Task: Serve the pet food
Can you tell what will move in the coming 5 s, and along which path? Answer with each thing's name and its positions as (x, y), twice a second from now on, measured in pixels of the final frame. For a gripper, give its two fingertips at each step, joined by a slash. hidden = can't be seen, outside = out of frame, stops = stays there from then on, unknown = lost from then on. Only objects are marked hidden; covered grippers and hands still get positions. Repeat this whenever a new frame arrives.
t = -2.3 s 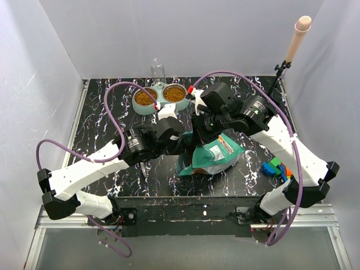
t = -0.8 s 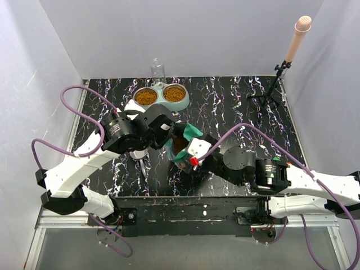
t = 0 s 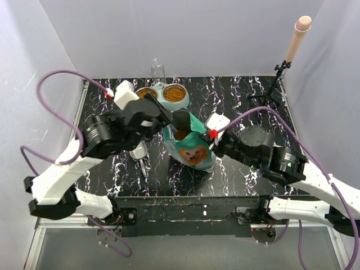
teal pet food bag with dog picture: (189, 142) (191, 139) (193, 136) (195, 133) (196, 131) (195, 130) (195, 131) (195, 132) (195, 133) (196, 135) (196, 138)
robot's left gripper: (156, 123)/(170, 113) (158, 129)/(175, 130) (166, 110)/(172, 111) (178, 109)/(181, 110) (181, 107)/(181, 107) (172, 105)/(172, 105) (170, 106)/(170, 106) (168, 108)/(168, 108) (168, 110)/(172, 110) (175, 107)/(181, 112) (170, 98)/(176, 106)
robot's right gripper: (200, 135)/(200, 135) (214, 120)/(214, 120) (214, 121)/(214, 121) (214, 118)/(214, 118) (221, 116)/(221, 115) (214, 125)/(229, 117) (195, 115)/(208, 100) (183, 116)/(192, 102) (190, 110)/(190, 110) (192, 113)/(192, 113) (192, 119)/(192, 119)

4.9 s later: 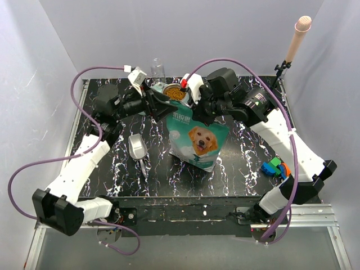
robot's left gripper: (171, 99)/(178, 107) (158, 96)/(166, 91) (169, 123)/(171, 101) (184, 114)/(184, 109) (183, 110)/(183, 110) (177, 112)/(178, 106) (176, 110)/(176, 109) (172, 113)/(173, 103) (172, 108)/(173, 108) stops
robot's right gripper: (193, 117)/(193, 117) (192, 118)/(192, 118) (189, 117)/(189, 117) (187, 118)/(187, 118) (198, 117)/(198, 117) (197, 120)/(197, 120) (180, 115)/(183, 108) (179, 113)/(179, 113) (180, 114)/(181, 109) (182, 113)/(182, 111) (187, 113)/(187, 113)

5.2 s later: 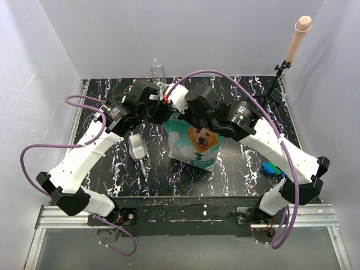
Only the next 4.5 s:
robot's left gripper: (172, 109)/(172, 108) (173, 111)/(173, 110) (172, 113)/(172, 112) (173, 113)/(173, 112) (174, 113)/(174, 112) (174, 114)/(175, 113) (175, 114)/(175, 113) (163, 112)/(163, 101) (154, 101)/(154, 81) (111, 75)/(122, 58)
robot's right gripper: (192, 114)/(192, 114) (198, 116)/(198, 116) (208, 119)/(209, 117) (214, 118)/(214, 118) (219, 118)/(219, 118) (223, 120)/(223, 120) (228, 121)/(228, 121) (231, 132)/(248, 115) (246, 119)/(269, 109) (275, 114)/(304, 111)

